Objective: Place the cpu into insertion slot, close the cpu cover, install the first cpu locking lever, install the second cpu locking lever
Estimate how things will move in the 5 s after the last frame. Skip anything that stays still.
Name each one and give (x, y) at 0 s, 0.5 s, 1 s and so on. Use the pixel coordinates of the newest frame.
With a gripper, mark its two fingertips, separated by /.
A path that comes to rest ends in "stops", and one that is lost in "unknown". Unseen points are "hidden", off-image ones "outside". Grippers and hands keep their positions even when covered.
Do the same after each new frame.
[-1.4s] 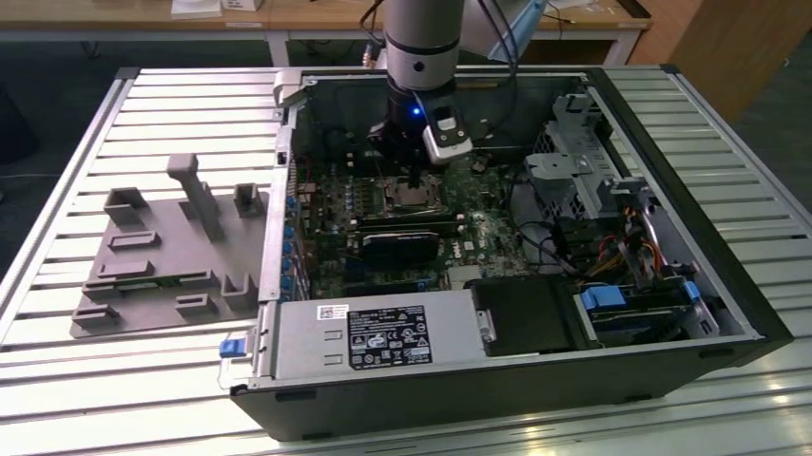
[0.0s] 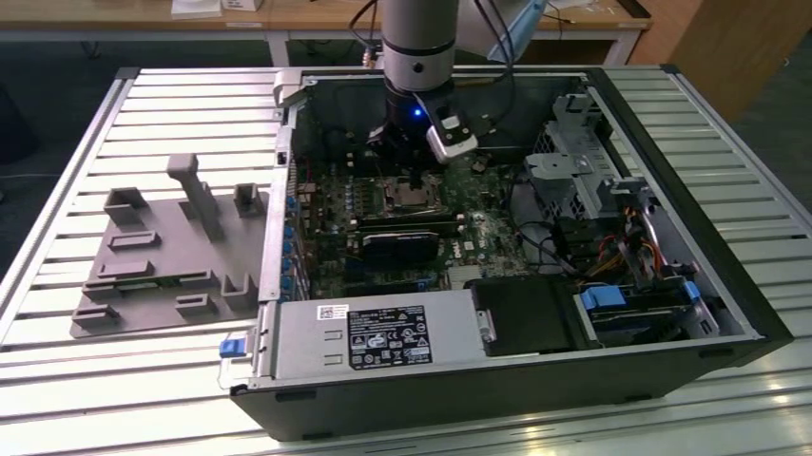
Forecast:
gripper: (417, 190)/(416, 190) (414, 190)/(414, 190) (409, 192)/(409, 192) (402, 193)/(402, 193) (397, 194)/(397, 194) stops

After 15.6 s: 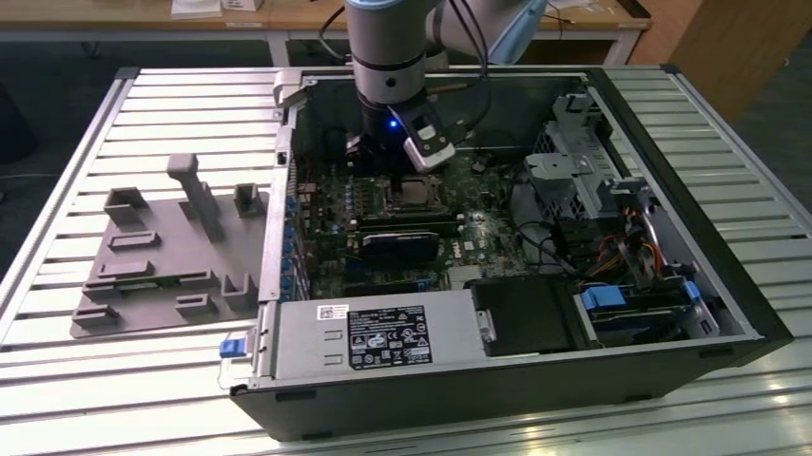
gripper: (398, 193)/(398, 193) (398, 191)/(398, 191) (407, 190)/(407, 190) (412, 190)/(412, 190) (413, 186)/(413, 186) (413, 183)/(413, 183) (413, 183)/(413, 183) (413, 183)/(413, 183) (412, 183)/(412, 183) (405, 184)/(404, 184) (394, 184)/(394, 184)

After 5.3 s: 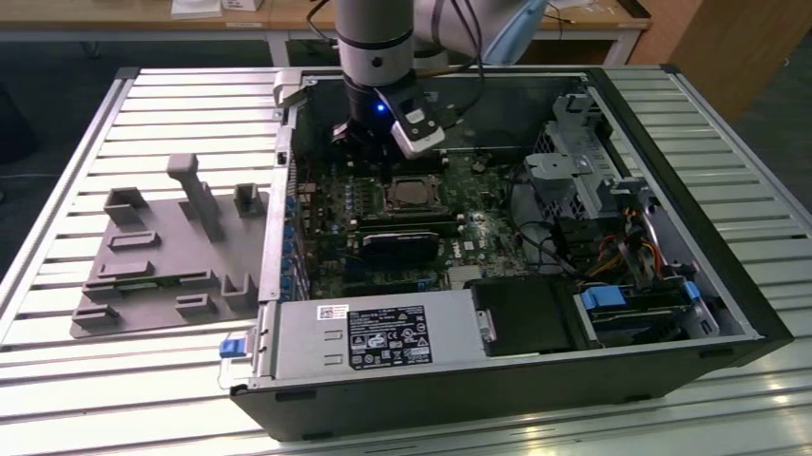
gripper: (389, 184)/(389, 185) (382, 185)/(382, 185) (374, 185)/(374, 185) (370, 184)/(370, 184) (370, 181)/(370, 181) (370, 178)/(370, 178) (370, 174)/(370, 174) (370, 170)/(370, 170) (370, 166)/(370, 166) stops

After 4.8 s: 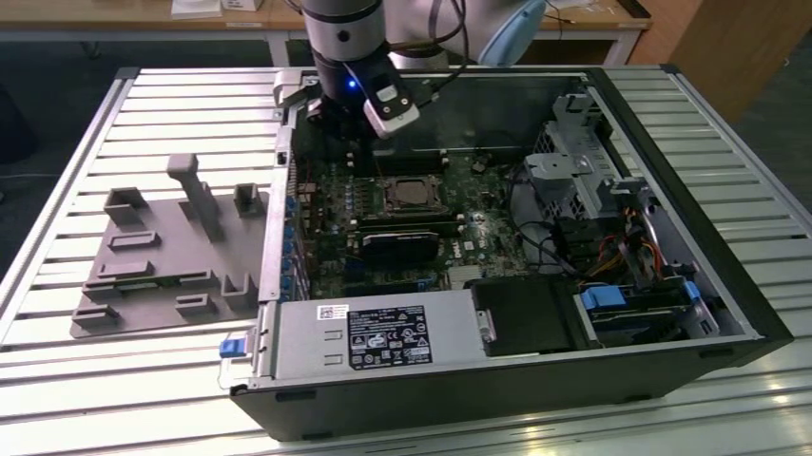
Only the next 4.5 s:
metal cpu locking lever: (378, 165) (378, 165) (378, 165) (379, 164) (379, 164) (380, 164) (381, 163) (388, 165) (396, 166) (403, 167)
gripper: (370, 161)/(370, 161) (368, 158)/(368, 158) (366, 153)/(366, 153) (365, 149)/(365, 149) (365, 151)/(365, 151) (365, 152)/(365, 152) (369, 152)/(369, 152) (378, 152)/(377, 152) (386, 151)/(386, 151) (392, 151)/(392, 151)

